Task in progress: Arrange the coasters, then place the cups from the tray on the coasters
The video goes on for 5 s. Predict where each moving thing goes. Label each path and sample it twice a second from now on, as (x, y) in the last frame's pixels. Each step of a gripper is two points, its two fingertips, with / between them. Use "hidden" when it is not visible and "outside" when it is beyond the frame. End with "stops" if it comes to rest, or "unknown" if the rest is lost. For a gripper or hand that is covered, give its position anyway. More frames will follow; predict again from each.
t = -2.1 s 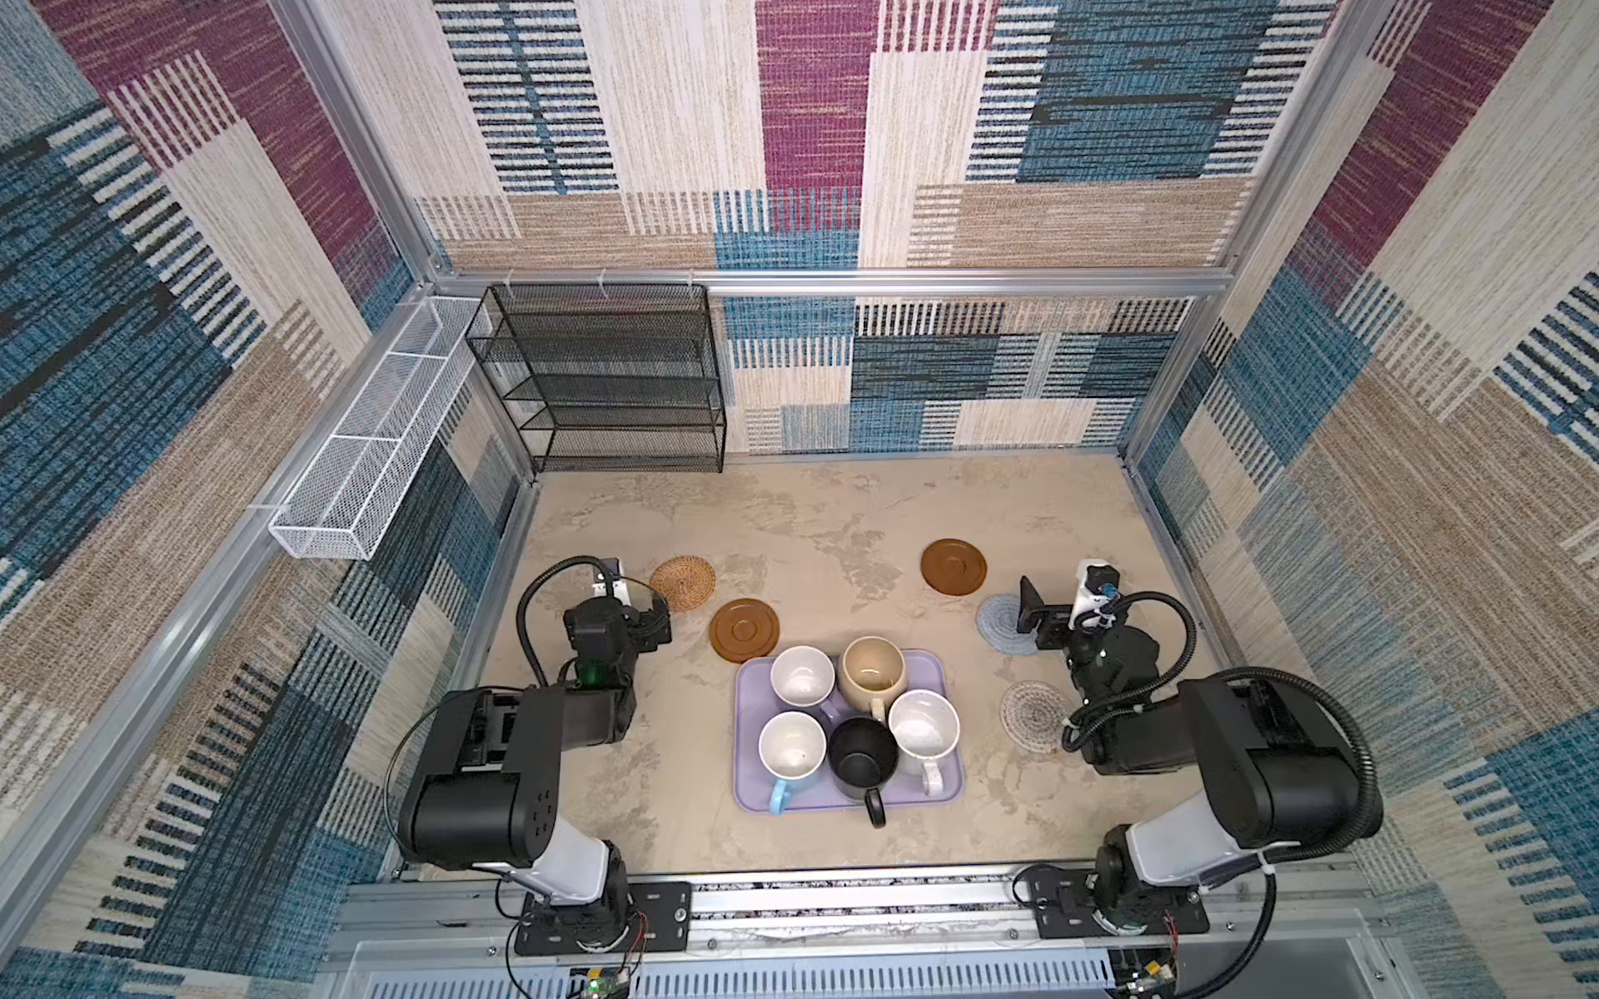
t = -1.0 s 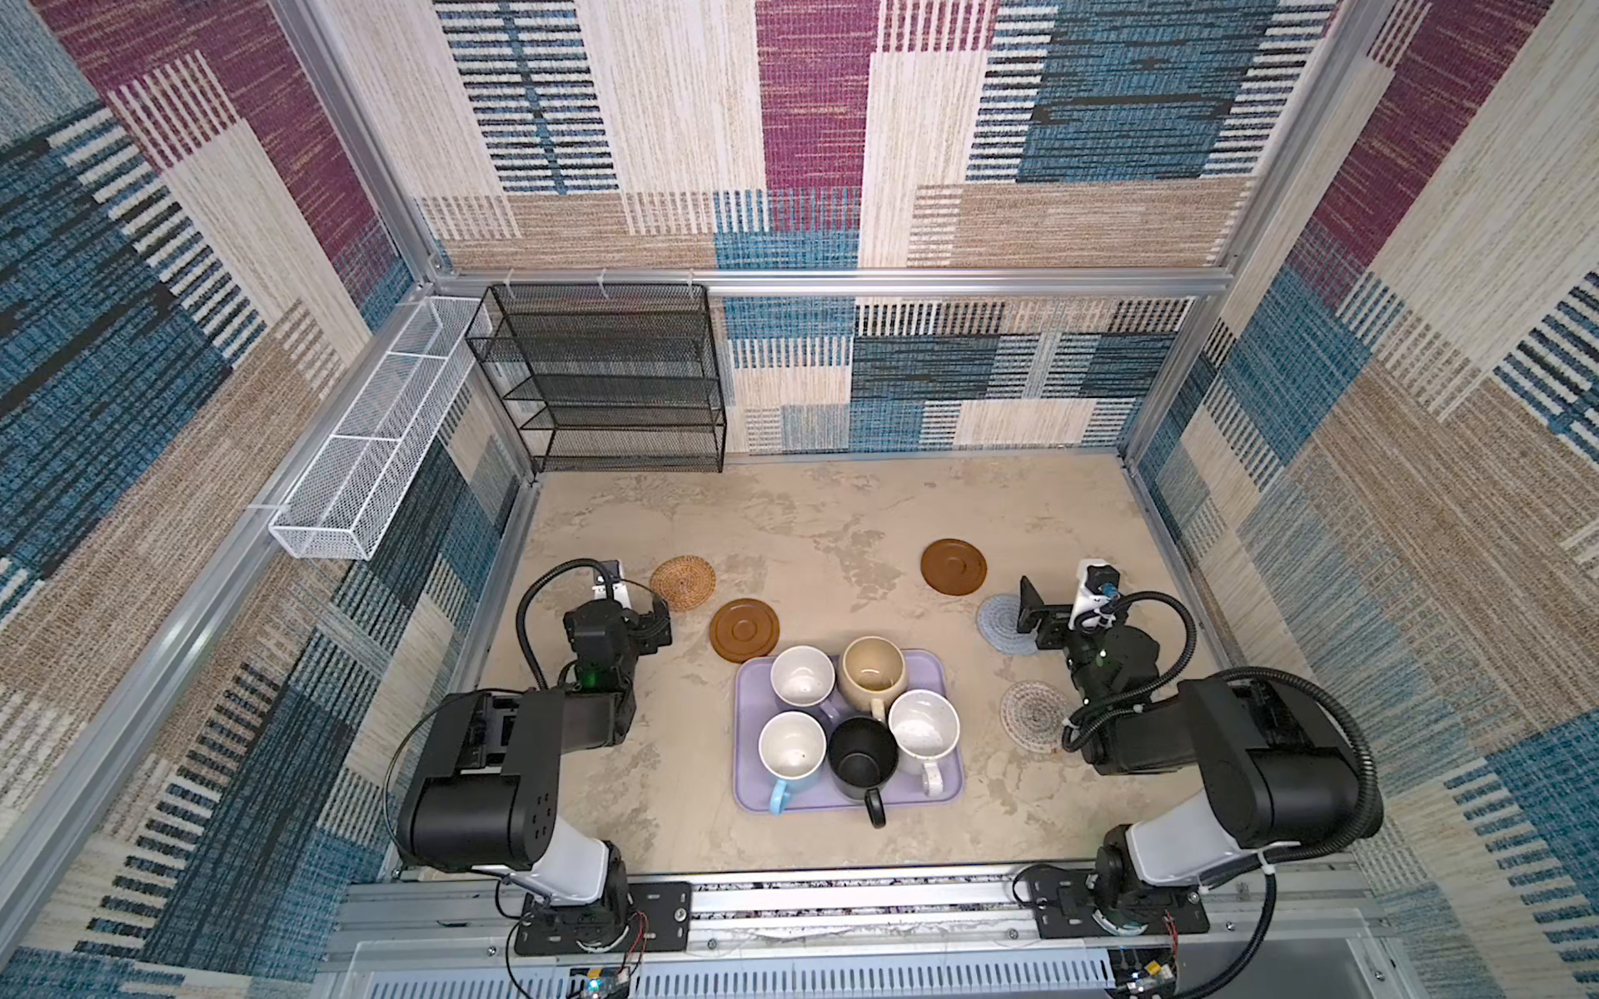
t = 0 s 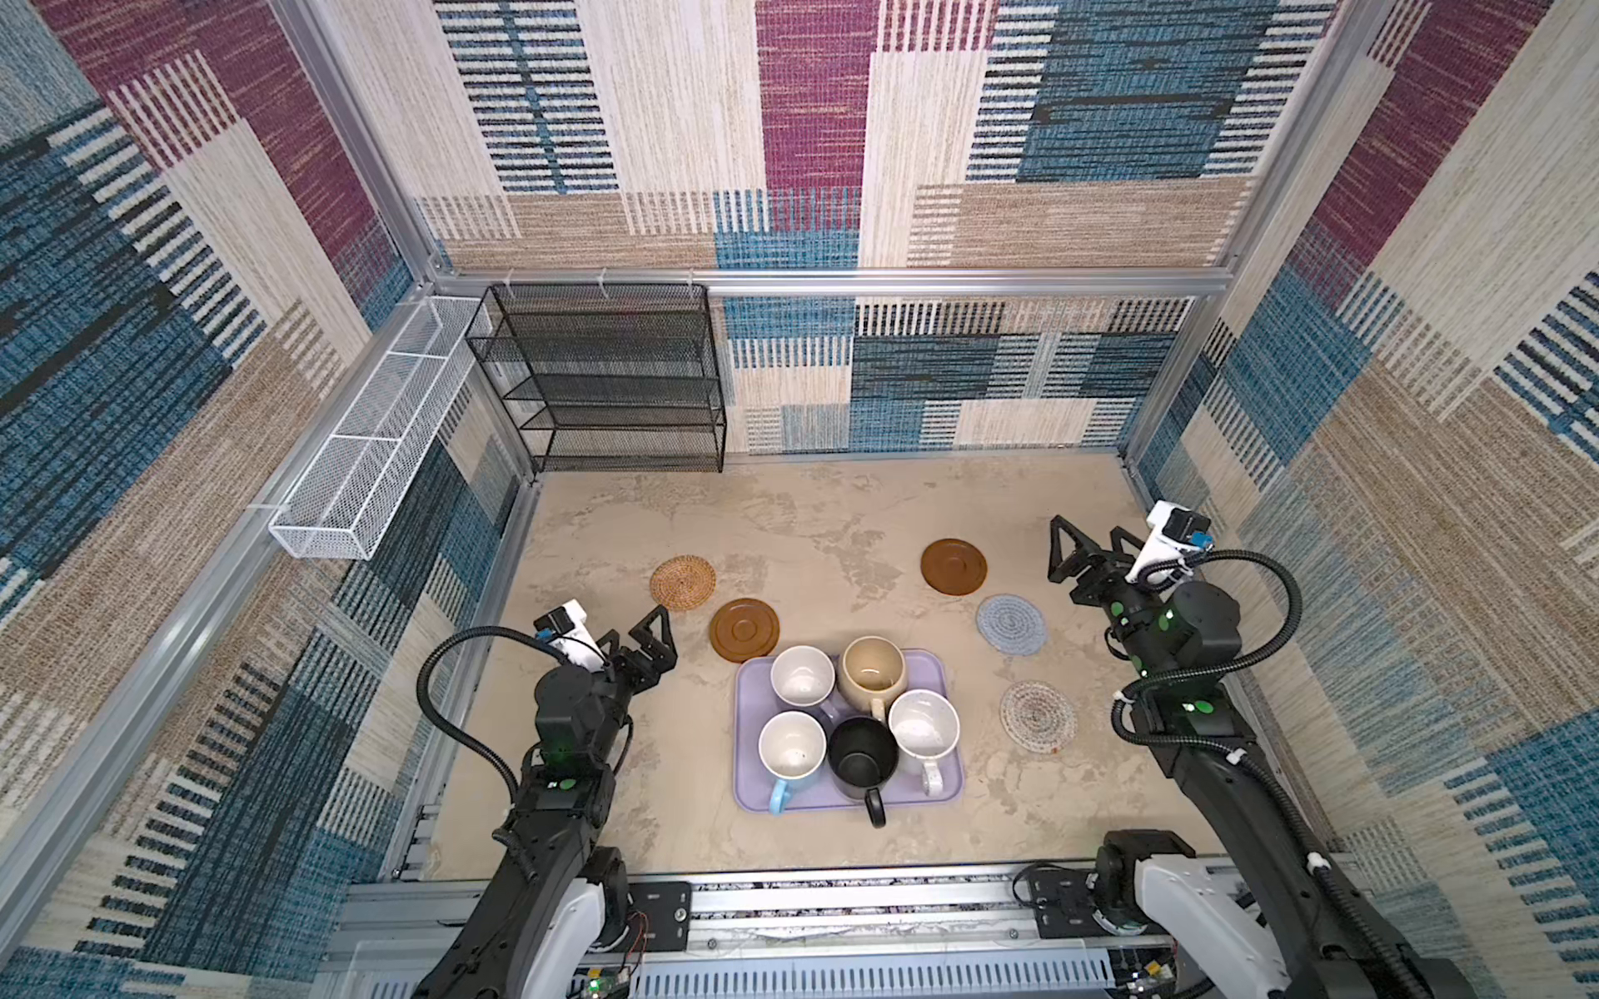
robot's left gripper: (615, 633)/(661, 609) (631, 603)/(679, 570) (645, 596)/(688, 573) (653, 598)/(690, 582) (657, 589)/(688, 576) (663, 574)/(695, 561) (650, 559)/(693, 540) (673, 607)/(718, 580) (693, 649)/(725, 635) (708, 645)/(737, 635) (714, 634)/(737, 628)
robot's right gripper: (1055, 519)/(1111, 530) (941, 524)/(990, 522) (831, 545)/(876, 529) (755, 576)/(794, 551) (756, 578)/(798, 555) (772, 565)/(816, 547) (778, 563)/(826, 540) (812, 578)/(861, 555) (810, 584)/(858, 558) stops

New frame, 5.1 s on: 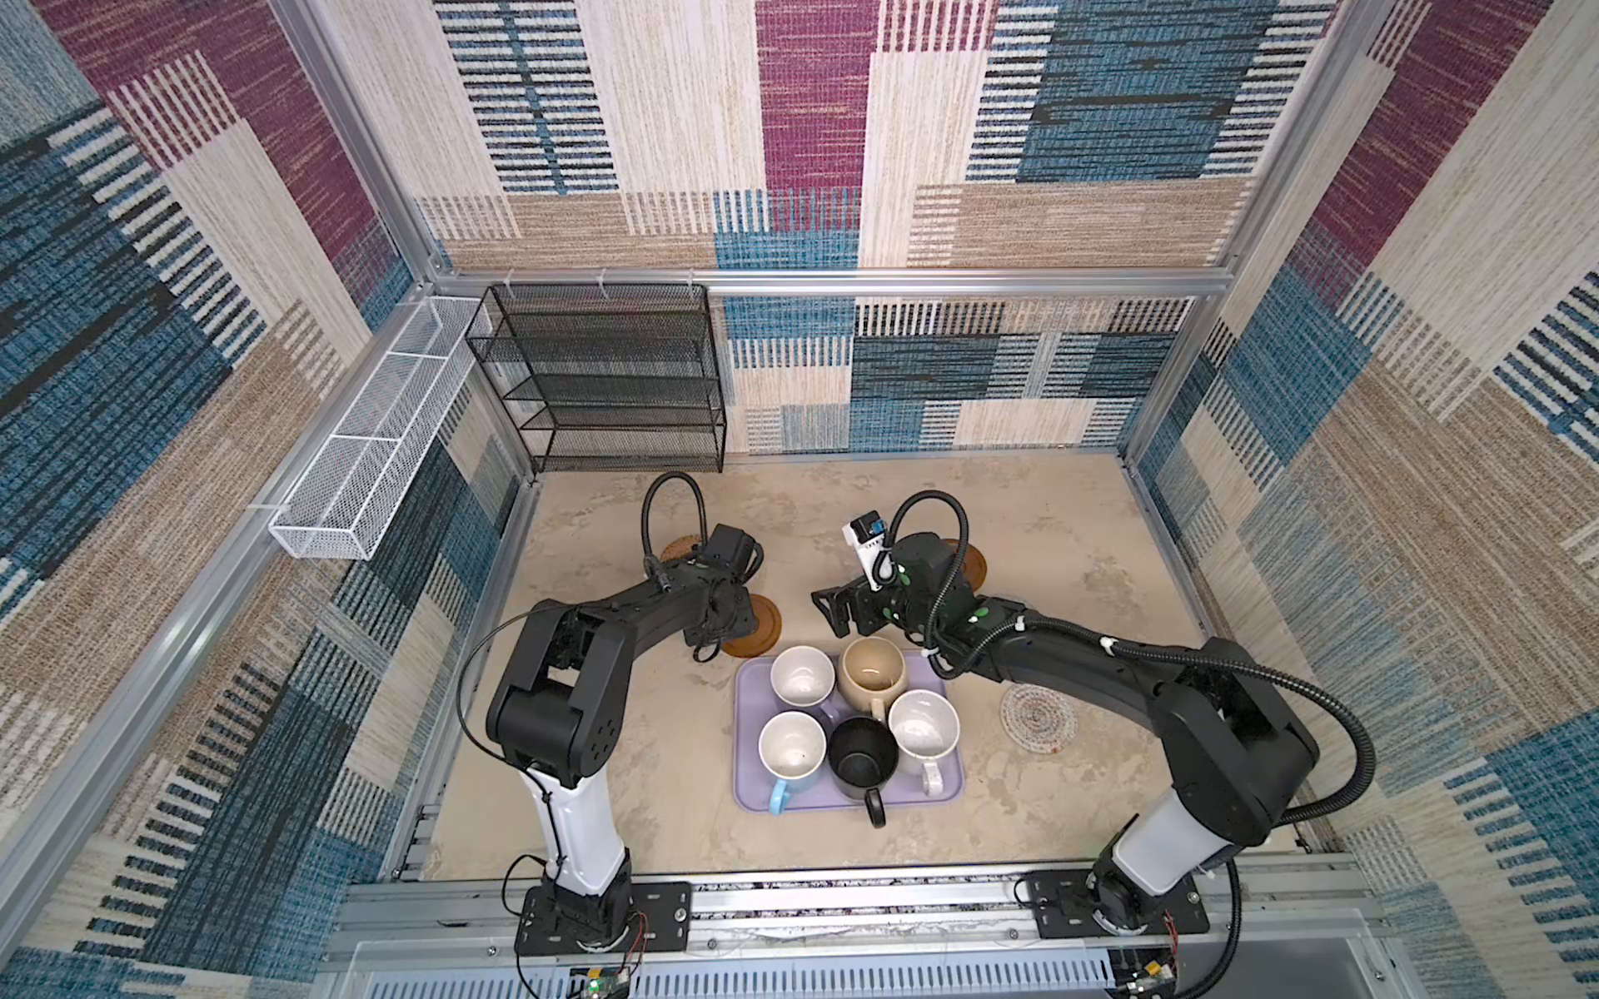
brown wooden coaster: (747, 627) (757, 608) (770, 584) (773, 570) stops
robot's left gripper: (713, 633)/(736, 628) (728, 610)/(749, 604) (737, 590)/(758, 585) (741, 577)/(762, 572) (742, 573)/(764, 567) (730, 548)/(770, 535) (741, 595)/(791, 575) (765, 596)/(810, 576) (784, 580)/(830, 561) stops
robot's right gripper: (813, 597)/(863, 570) (826, 592)/(874, 568) (834, 591)/(884, 568) (839, 590)/(888, 569) (839, 591)/(889, 570) (843, 581)/(893, 560) (899, 560)/(953, 551) (955, 542)/(1008, 551) (971, 552)/(1004, 559) (956, 558)/(983, 563) (933, 558)/(957, 559)

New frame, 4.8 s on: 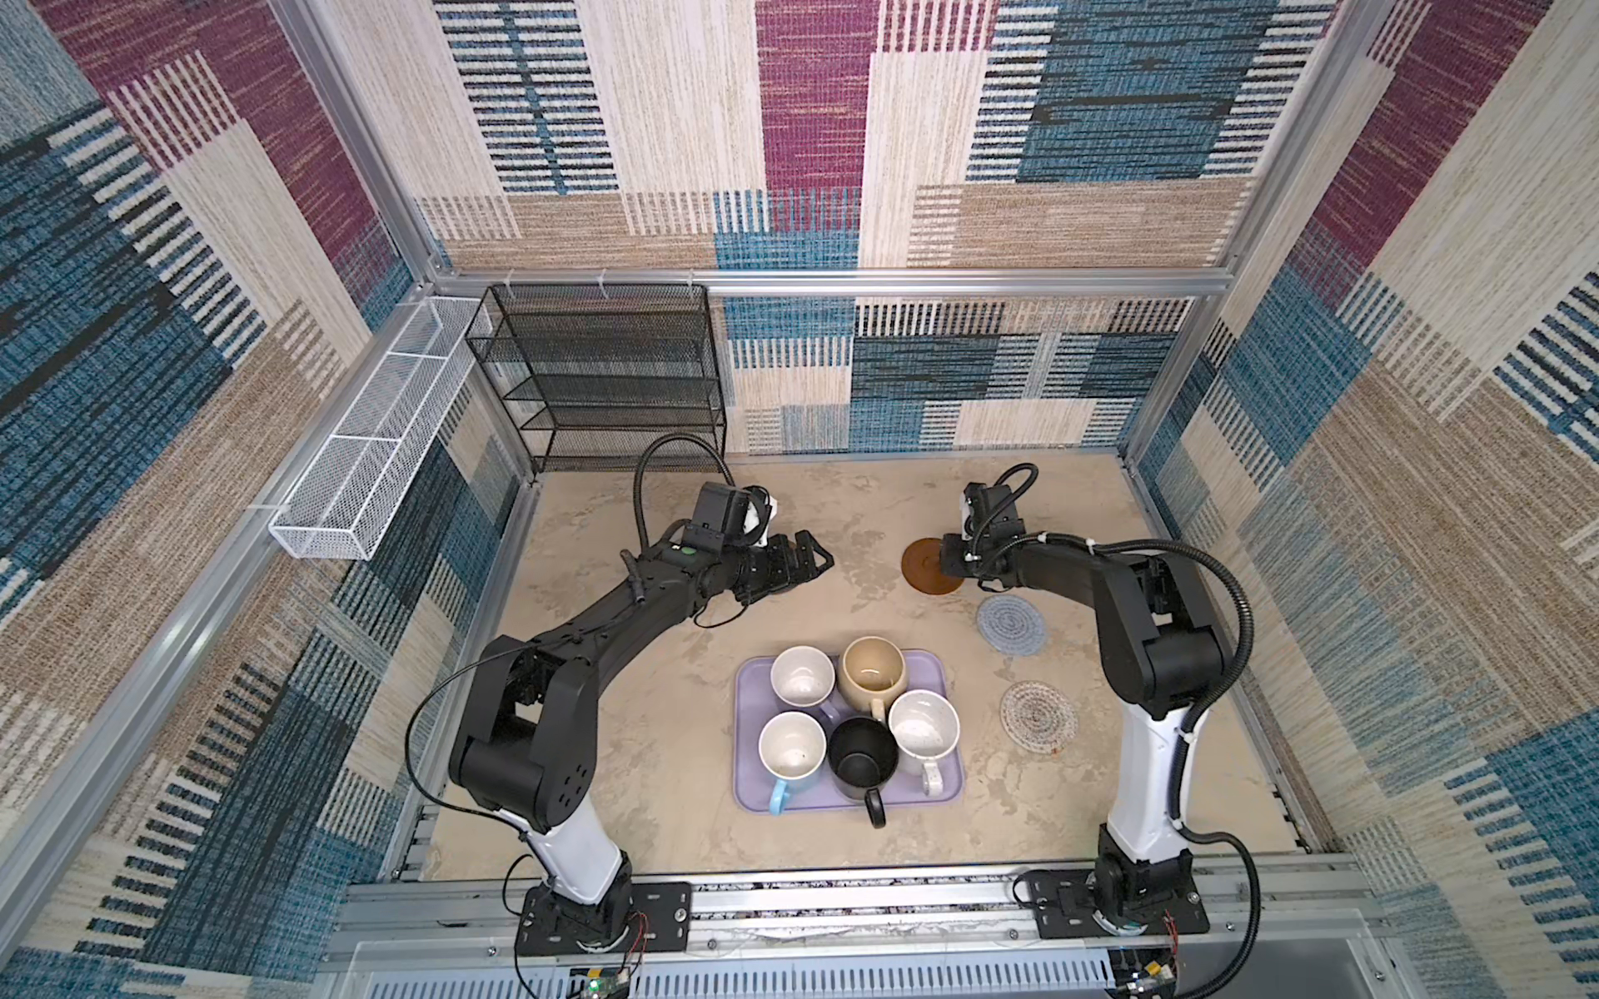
brown wooden coaster: (934, 564) (904, 562) (869, 557) stops
blue-grey woven coaster: (1009, 624) (1009, 624) (1009, 624) (1009, 624) (1009, 624) (1009, 624) (1008, 622) (1004, 614) (962, 568) (936, 560) (930, 559)
robot's left gripper: (786, 581)/(833, 562) (782, 583)/(829, 564) (777, 587)/(825, 568) (775, 589)/(824, 570) (776, 582)/(824, 566) (837, 610)/(889, 611) (869, 613)/(925, 620) (847, 591)/(902, 592) (825, 580)/(877, 576) stops
robot's right gripper: (941, 557)/(965, 559) (913, 556)/(936, 557) (877, 549)/(900, 549) (865, 549)/(892, 549) (868, 533)/(925, 534) (934, 590)/(993, 595) (985, 628)/(1027, 641) (981, 612)/(1009, 620) (944, 571)/(969, 575) (913, 560)/(938, 562) (903, 537)/(949, 540)

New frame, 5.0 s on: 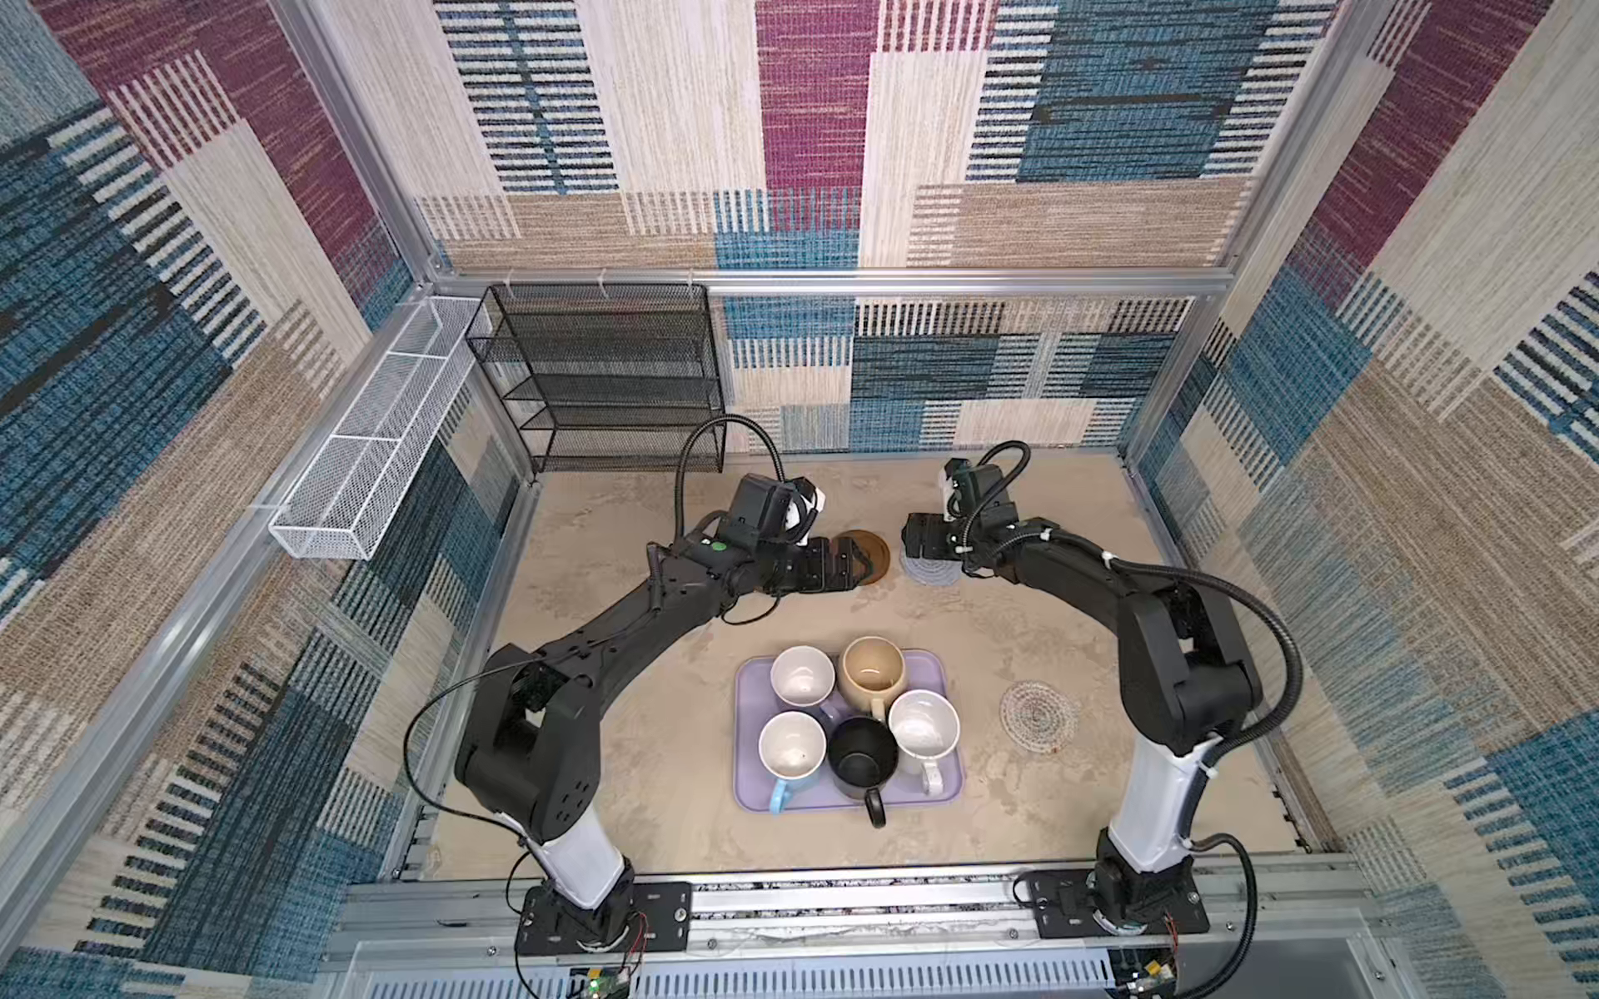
pale multicolour woven coaster: (1037, 717) (1037, 717) (1037, 717) (1032, 706) (1020, 668) (1008, 616) (1007, 579) (1007, 566) stops
robot's left gripper: (820, 576)/(872, 570) (858, 611)/(910, 620) (883, 650)/(935, 665) (886, 650)/(937, 666) (864, 631)/(919, 643) (860, 608)/(914, 611) (863, 597)/(916, 593) (865, 596)/(916, 591) (863, 595)/(914, 590) (835, 593)/(888, 589) (791, 635)/(843, 631)
robot's right gripper: (903, 534)/(952, 537) (949, 576)/(1008, 583) (984, 675)/(1031, 691) (1012, 706)/(1027, 712) (1000, 660)/(1015, 665) (990, 610)/(1004, 615) (992, 577)/(1006, 581) (987, 560)/(1001, 564) (982, 555)/(1009, 562) (982, 521)/(1042, 536) (926, 561)/(968, 558)

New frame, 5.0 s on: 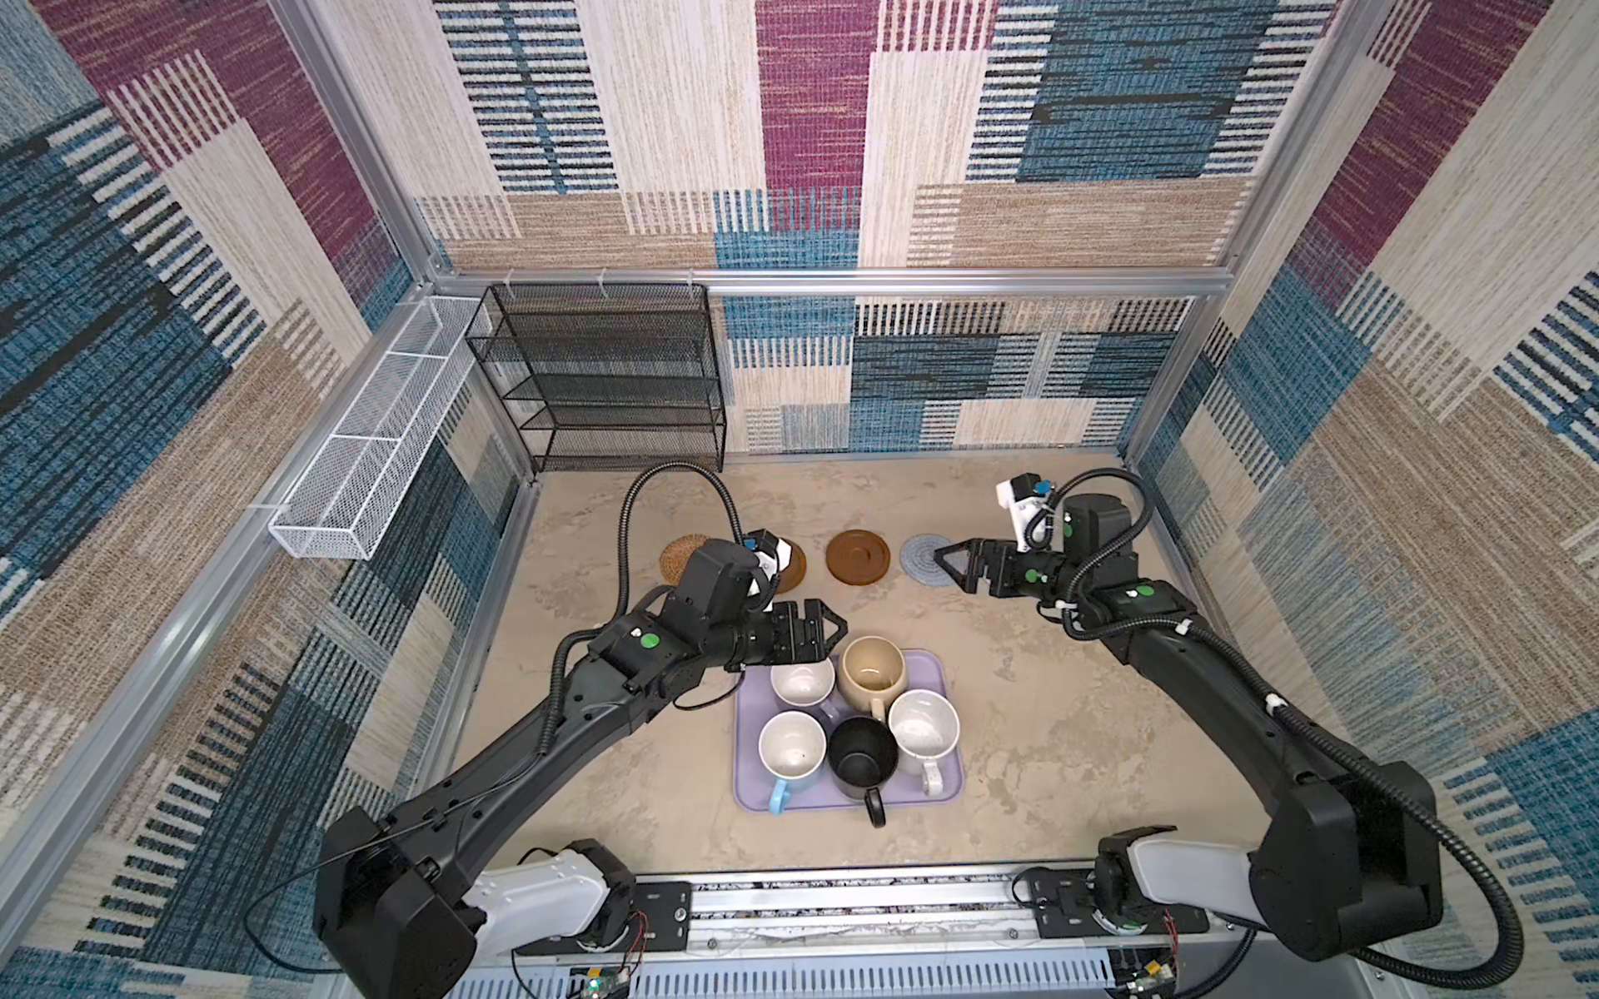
robot's left gripper: (794, 633)/(846, 629) (779, 685)/(822, 682) (781, 698)/(821, 697) (768, 708)/(824, 708) (776, 717)/(822, 719) (787, 716)/(817, 718) (795, 715)/(806, 716) (794, 695)/(822, 697) (804, 706)/(842, 705) (808, 711)/(838, 709) (807, 713)/(821, 712)
robot's right gripper: (935, 555)/(979, 555) (892, 600)/(936, 584) (885, 614)/(927, 594) stops

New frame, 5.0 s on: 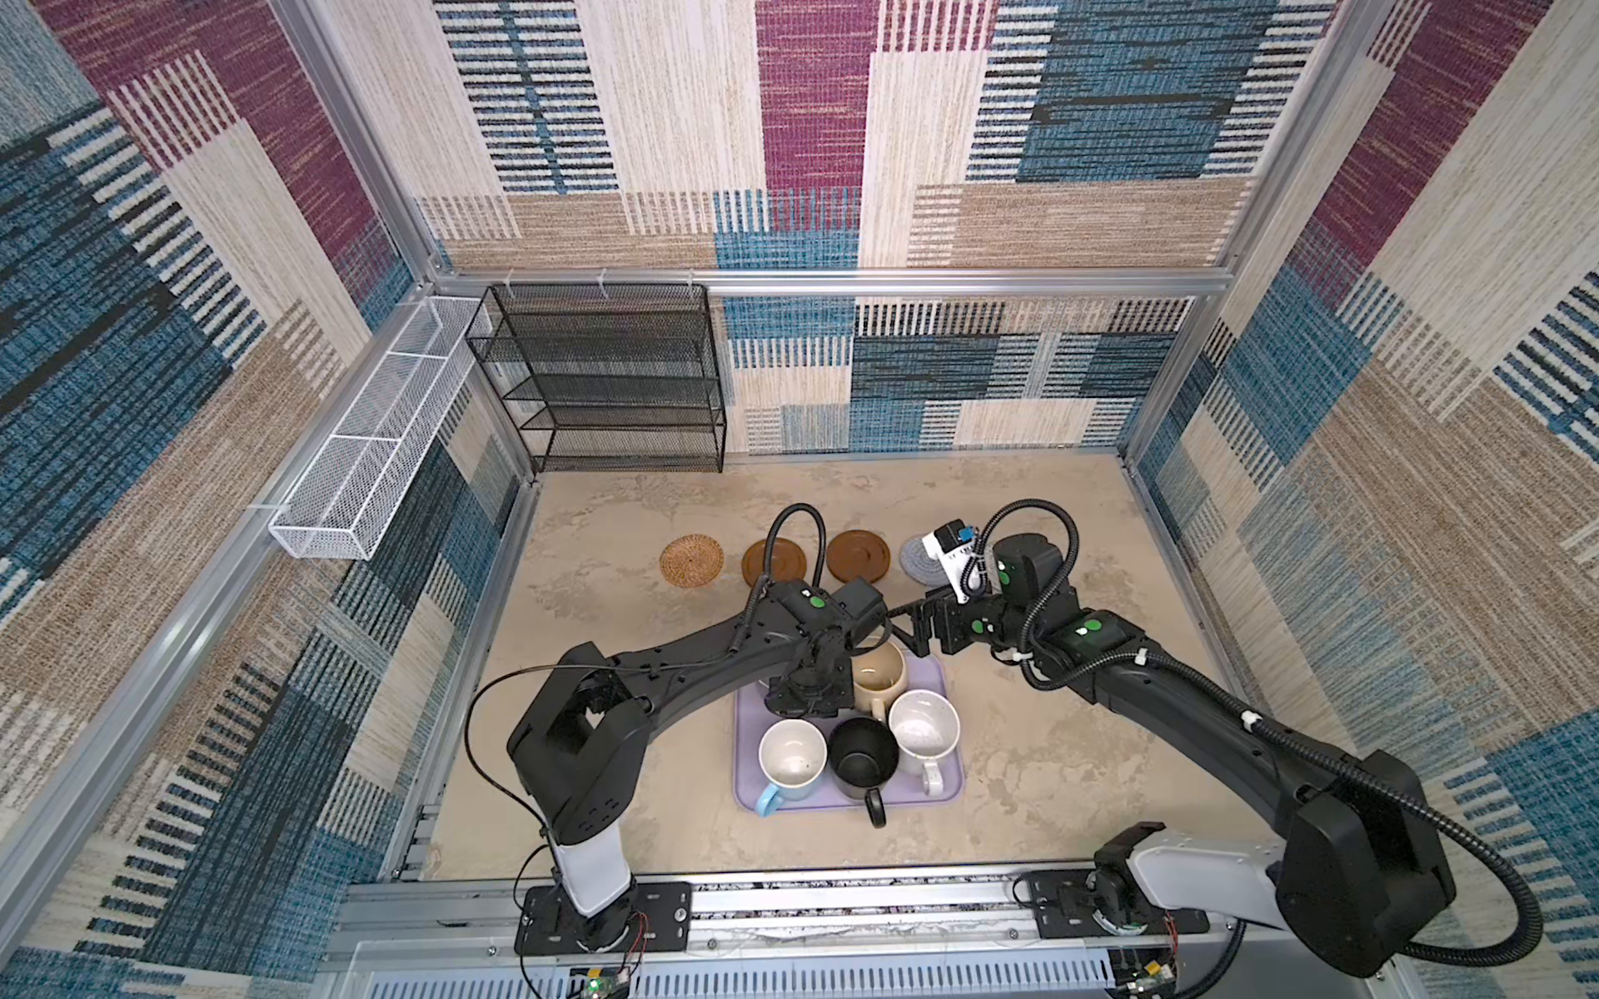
robot's left gripper: (807, 713)/(821, 712) (805, 711)/(825, 710) (807, 713)/(811, 713) (800, 701)/(823, 700) (790, 682)/(837, 672) (761, 671)/(802, 665) (713, 708)/(769, 693) (740, 685)/(806, 669) (747, 682)/(813, 665) (745, 682)/(811, 670) (745, 692)/(811, 681)
robot's right gripper: (881, 620)/(925, 599) (881, 619)/(925, 599) (881, 619)/(925, 598) (882, 619)/(926, 598) (883, 608)/(925, 587) (880, 607)/(915, 586) (852, 615)/(886, 592) (859, 619)/(896, 595) stops

